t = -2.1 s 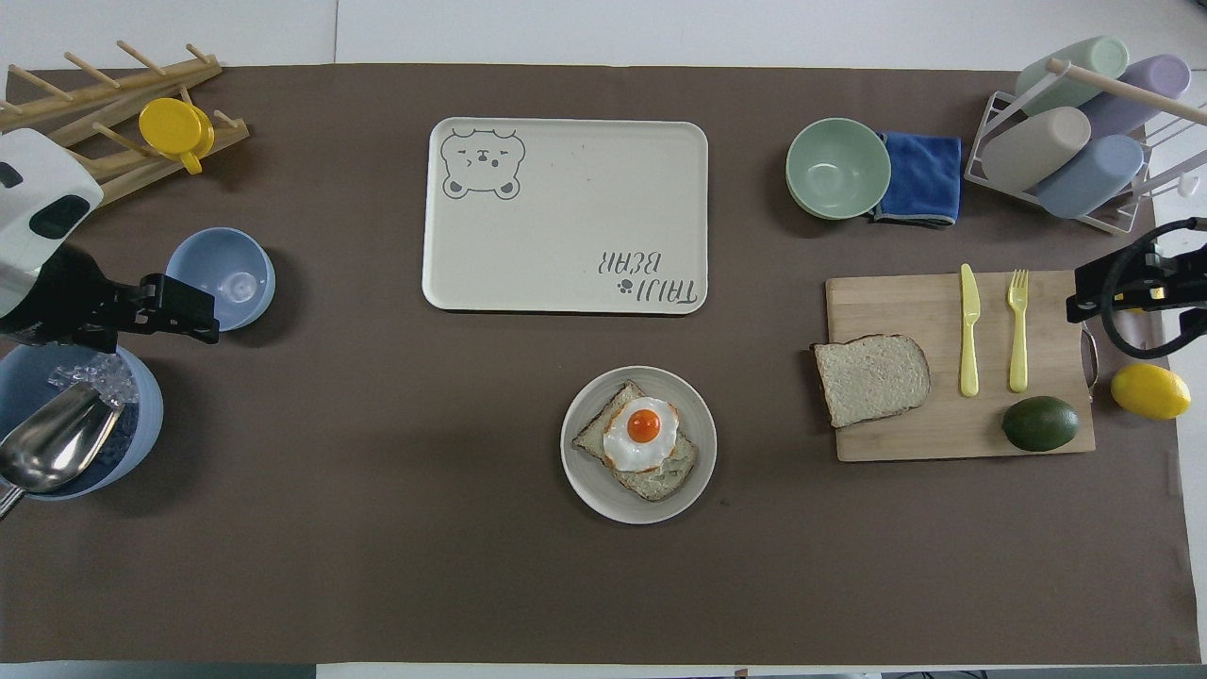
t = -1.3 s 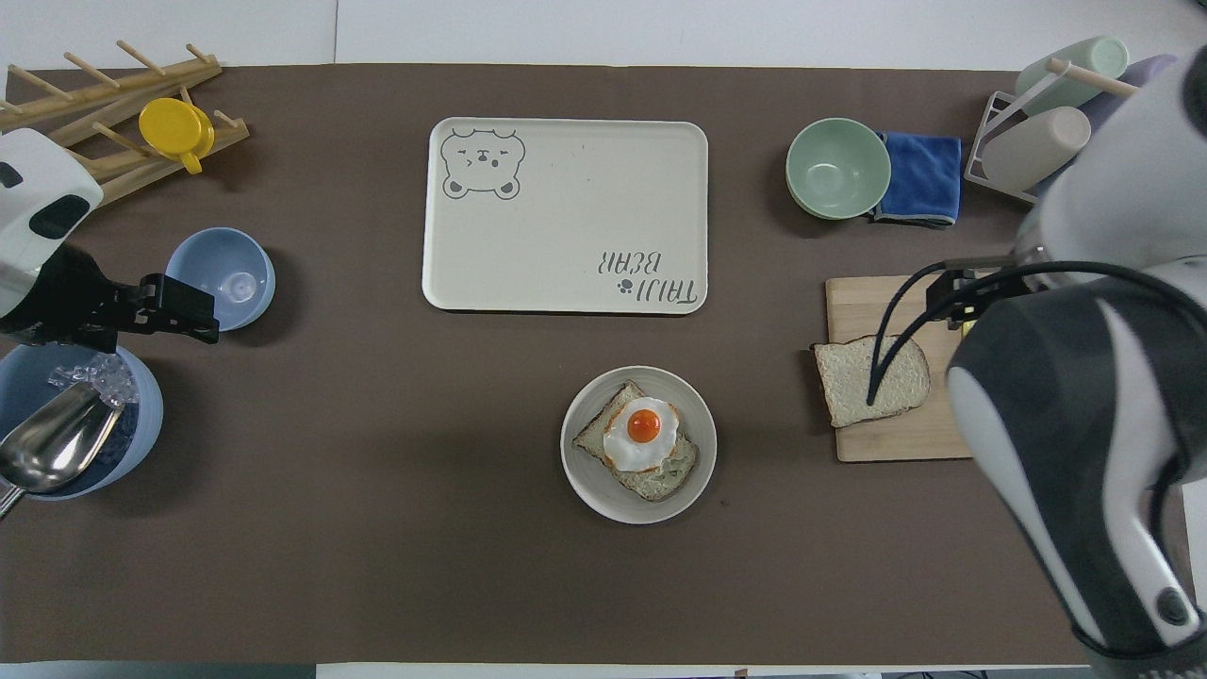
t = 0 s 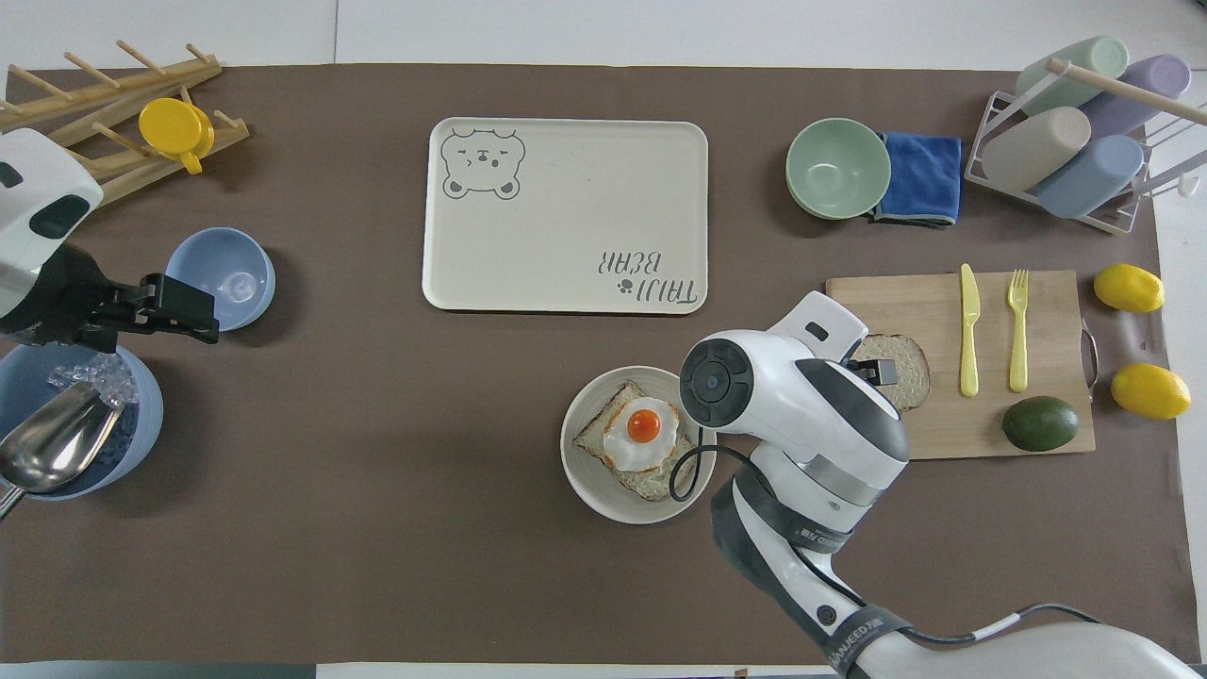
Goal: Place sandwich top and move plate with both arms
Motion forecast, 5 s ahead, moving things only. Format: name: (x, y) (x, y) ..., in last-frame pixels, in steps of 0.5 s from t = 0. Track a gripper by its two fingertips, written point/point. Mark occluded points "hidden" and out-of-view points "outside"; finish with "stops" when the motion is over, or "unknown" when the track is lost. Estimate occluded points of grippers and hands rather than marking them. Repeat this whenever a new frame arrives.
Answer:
plain bread slice: (871, 379) (871, 379) (872, 379) (876, 374) (841, 360) (702, 364) (644, 411) (639, 441) stops
robot's left gripper: (207, 330)/(111, 341) (207, 330)/(111, 341) (207, 330)/(111, 341) (207, 330)/(111, 341) (207, 330)/(111, 341) (208, 330)/(112, 340) (205, 329)/(107, 340) (199, 330)/(100, 340) (199, 330)/(99, 340) (205, 328)/(108, 338) (281, 334)/(197, 346)
robot's right gripper: (874, 372)/(802, 380) (861, 384)/(793, 393) (869, 380)/(804, 391) (861, 381)/(829, 387) (850, 355)/(842, 357) (717, 363)/(709, 365) (655, 413)/(648, 415) (624, 447)/(616, 449) (611, 433)/(563, 440) (718, 344)/(632, 341) (1031, 324)/(932, 309)

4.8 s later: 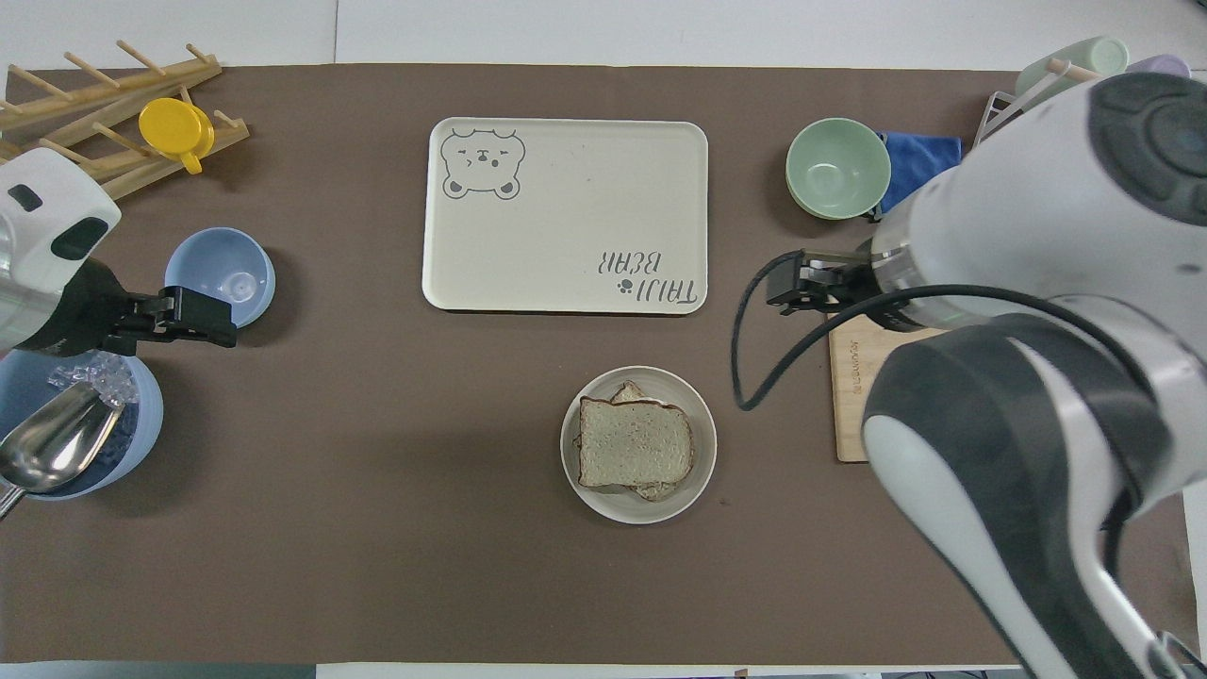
robot's left gripper: (227, 333)/(133, 343) (370, 332)/(299, 346) (516, 357)/(455, 372) (567, 372)/(507, 382) (593, 394)/(535, 398) (599, 397)/(540, 399) (596, 394)/(537, 396) (558, 368)/(505, 377) (552, 382)/(509, 391) (577, 403)/(539, 412) (579, 412)/(548, 419)
robot's right gripper: (885, 315)/(791, 303) (1105, 326)/(1006, 306) (1199, 327)/(1100, 310) outside/(1124, 318) (1175, 333)/(1078, 322) stops

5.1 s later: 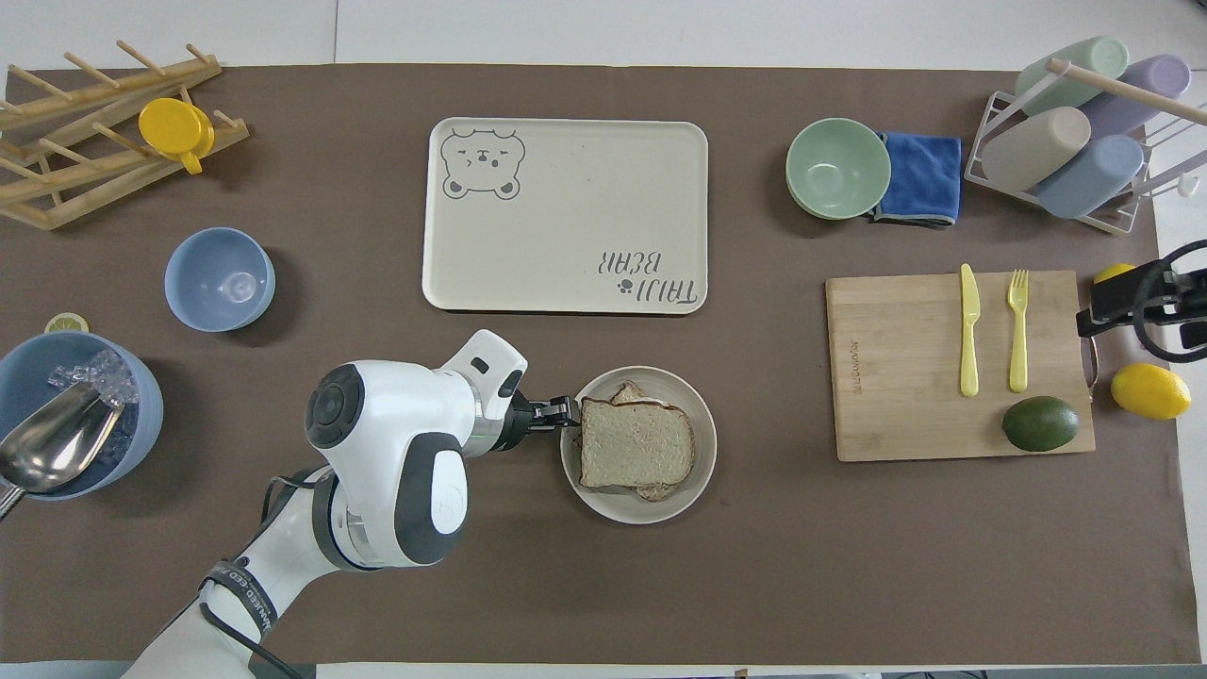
plain bread slice: (636, 443) (641, 422) (643, 406) (634, 376) (570, 273) (549, 201) (545, 189) stops
round white plate: (639, 445) (641, 413) (641, 413) (631, 385) (567, 285) (545, 214) (541, 202) stops
bread slice with fried egg: (636, 441) (641, 411) (641, 403) (633, 372) (569, 272) (546, 204) (543, 193) stops
robot's left gripper: (579, 412)/(549, 419) (572, 419)/(567, 420) (570, 418)/(568, 419) (559, 394)/(557, 395) (471, 283)/(468, 284) (469, 224)/(467, 225) (470, 216)/(467, 217) (457, 195)/(412, 218) (345, 178)/(279, 209) (280, 198)/(202, 225) (198, 273)/(101, 295)

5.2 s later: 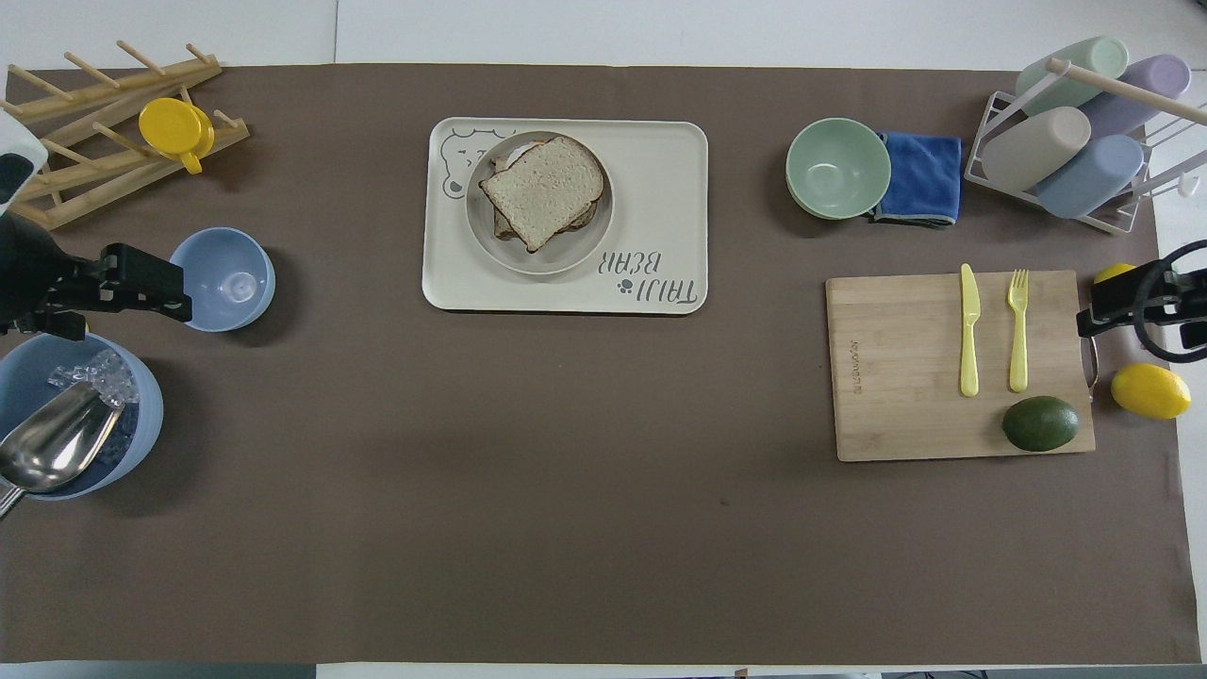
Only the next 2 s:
robot's left gripper: (180, 307)/(79, 326) (199, 359)/(97, 373) (210, 322)/(111, 330) (201, 333)/(99, 338) (199, 334)/(97, 341)

